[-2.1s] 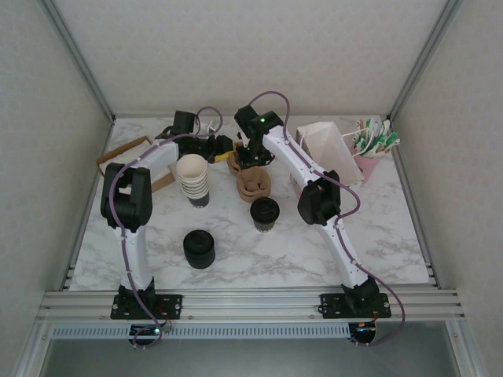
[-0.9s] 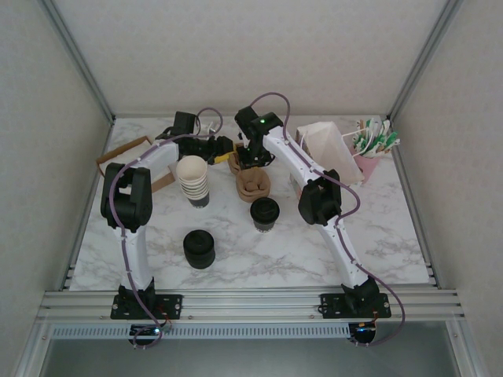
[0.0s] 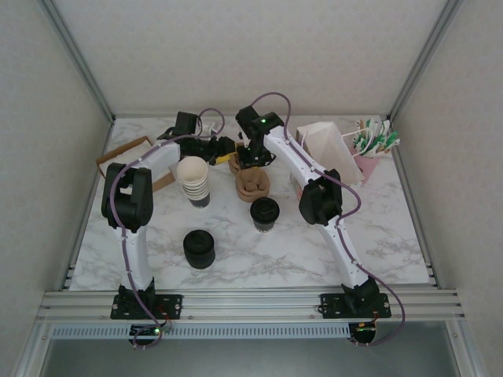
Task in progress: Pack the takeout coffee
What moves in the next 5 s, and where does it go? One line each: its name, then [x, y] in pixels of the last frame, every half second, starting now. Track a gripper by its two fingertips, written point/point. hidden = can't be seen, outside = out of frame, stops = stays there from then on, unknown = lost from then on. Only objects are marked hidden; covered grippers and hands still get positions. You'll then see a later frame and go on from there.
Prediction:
brown pulp cup carrier: [249, 168] [249, 165] [249, 163] [250, 158] [247, 145] [239, 130] [245, 113] [301, 110] [343, 121] [333, 132] [332, 140]
robot's left gripper: [230, 157]/[238, 151] [230, 159]/[238, 152] [230, 158]/[239, 151] [222, 141]/[234, 129] [200, 115]/[212, 101] [187, 117]/[200, 102] [188, 117]/[201, 103] [224, 120]/[240, 110] [274, 137]/[288, 134] [288, 150]/[298, 147] [293, 149]/[295, 149]
robot's right gripper: [246, 168]/[252, 167] [246, 165]/[252, 164] [247, 164]/[253, 163] [248, 157]/[254, 156] [245, 146]/[251, 145] [235, 132]/[241, 131] [240, 113]/[246, 112] [296, 111]/[304, 110] [342, 122]/[351, 122] [332, 132]/[340, 132] [330, 138]/[338, 137]

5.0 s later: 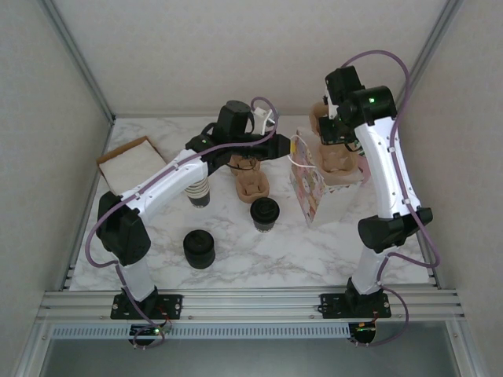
brown pulp cup carrier: [332, 140] [332, 145] [332, 149] [332, 153] [331, 155] [331, 156] [329, 159] [330, 161] [331, 164] [331, 168] [327, 171]
patterned paper bag with handles: [325, 174] [325, 174] [325, 174] [325, 174] [325, 175] [325, 177] [325, 177] [326, 179] [327, 181] stops
robot's left gripper: [293, 149]/[295, 149] [294, 149]/[294, 149] [293, 149]/[293, 149] [292, 148]/[292, 148] [292, 149]/[292, 149] [292, 149]/[292, 149] [292, 149]/[292, 149] [292, 150]/[292, 150] [291, 148]/[291, 148] [290, 151]/[290, 151] [283, 150]/[283, 150]
robot's right gripper: [330, 138]/[338, 137] [327, 144]/[335, 143] [330, 146]/[338, 145] [328, 151]/[335, 151] [325, 155]/[332, 154] [326, 154]/[333, 153] [325, 161]/[332, 159] [326, 159]/[333, 158] [327, 169]/[334, 168] [325, 170]/[332, 169] [320, 172]/[327, 171]

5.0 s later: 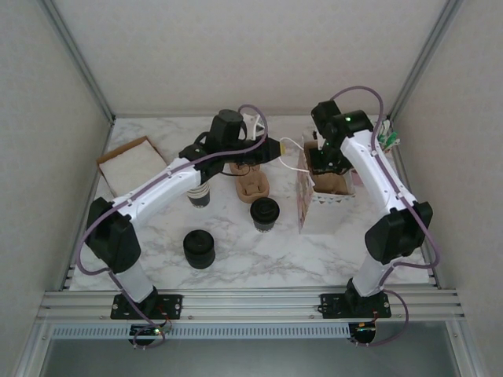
brown pulp cup carrier: [327, 171] [318, 170] [317, 175] [316, 177] hidden hidden [313, 173] [313, 175] [311, 179] [311, 180] hidden
patterned paper bag with handles: [325, 183] [317, 177] [317, 177] [316, 177] [316, 175] [317, 171] stops
robot's left gripper: [283, 150]/[283, 150] [274, 149]/[274, 149] [273, 148]/[273, 148] [273, 148]/[273, 148] [272, 148]/[272, 148] [272, 146]/[272, 146] [268, 142]/[268, 142] [268, 143]/[272, 140] [265, 137]/[280, 130] [257, 126]/[276, 119] [231, 136]/[251, 132]
robot's right gripper: [320, 172]/[327, 172] [310, 170]/[317, 169] [308, 177]/[314, 176] [307, 185]/[313, 184] [305, 190]/[312, 189] [301, 183]/[314, 181] [300, 174]/[315, 172] [300, 165]/[319, 162] [303, 151]/[333, 148] [312, 143]/[344, 142] [289, 173]/[316, 167]

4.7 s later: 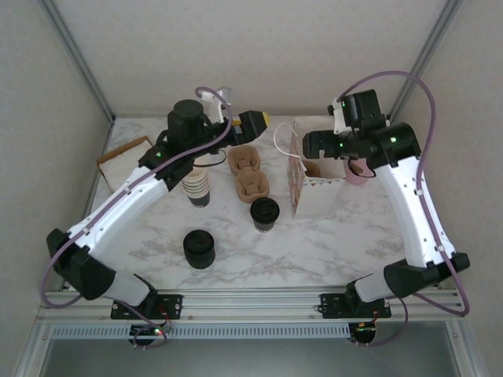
robot's left gripper: [248, 123]/[267, 118] [223, 145]/[243, 141] [211, 146]/[232, 140] [215, 146]/[236, 140] [216, 151]/[236, 145] [210, 153]/[231, 148] [195, 159]/[218, 154] [196, 159]/[219, 155] stops
robot's right gripper: [310, 146]/[343, 145] [273, 194]/[298, 184] [267, 195]/[283, 189] [286, 196]/[302, 191] [293, 198]/[312, 192] [270, 197]/[300, 190] [254, 204]/[280, 195] [252, 210]/[276, 200] [253, 210]/[276, 201] [253, 214]/[276, 205] [254, 215]/[276, 205]

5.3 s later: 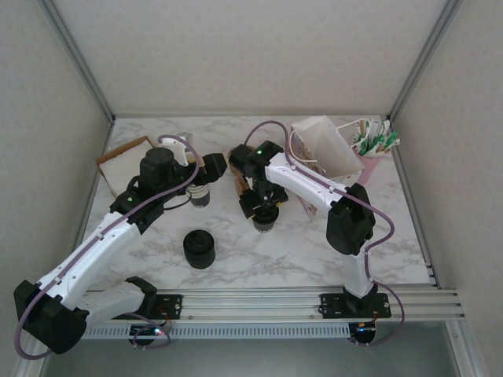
patterned paper bag with handles: [323, 167] [323, 167] [323, 167] [323, 167] [323, 167] [323, 167] [323, 167] [323, 167] [322, 168] [315, 174] [311, 183]
black lidded coffee cup: [264, 214] [264, 214] [265, 213] [267, 205] [273, 189] [293, 166] [339, 149] [340, 148] [333, 153] [330, 158] [319, 172]
robot's left gripper: [200, 161]/[223, 157] [201, 161]/[224, 157] [201, 161]/[224, 157] [202, 156]/[225, 152] [211, 138]/[234, 134] [229, 124]/[251, 121] [269, 132]/[286, 131] [291, 142]/[299, 142] [297, 151]/[297, 151] [296, 161]/[296, 161] [290, 172]/[290, 172]
robot's right gripper: [254, 215]/[276, 205] [254, 214]/[276, 205] [256, 213]/[275, 205] [260, 205]/[280, 197] [267, 189]/[288, 182] [294, 171]/[317, 165] [337, 154]/[363, 152] [337, 148]/[361, 148] [326, 153]/[349, 153] [323, 157]/[346, 158] [310, 171]/[333, 170]

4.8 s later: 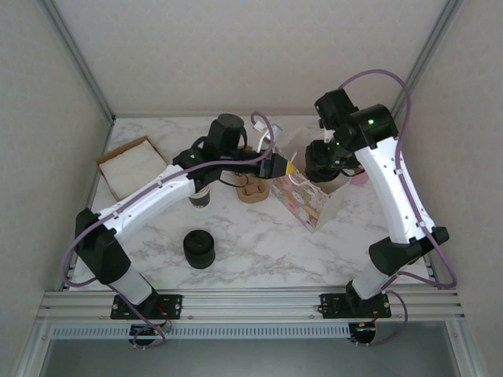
patterned paper bag with handles: [310, 179] [313, 189] stops
black lidded coffee cup: [322, 166] [315, 181] [316, 189] [316, 192] [317, 195] stops
robot's left gripper: [293, 170]/[293, 170] [280, 172]/[280, 172] [273, 173]/[277, 173] [269, 168]/[276, 169] [266, 162]/[275, 163] [262, 157]/[274, 157] [258, 150]/[276, 149] [257, 147]/[275, 146] stops
robot's right gripper: [316, 164]/[338, 163] [307, 182]/[329, 180] [308, 190]/[330, 189] [308, 193]/[330, 191] [310, 195]/[332, 193] [312, 199]/[334, 197] stops

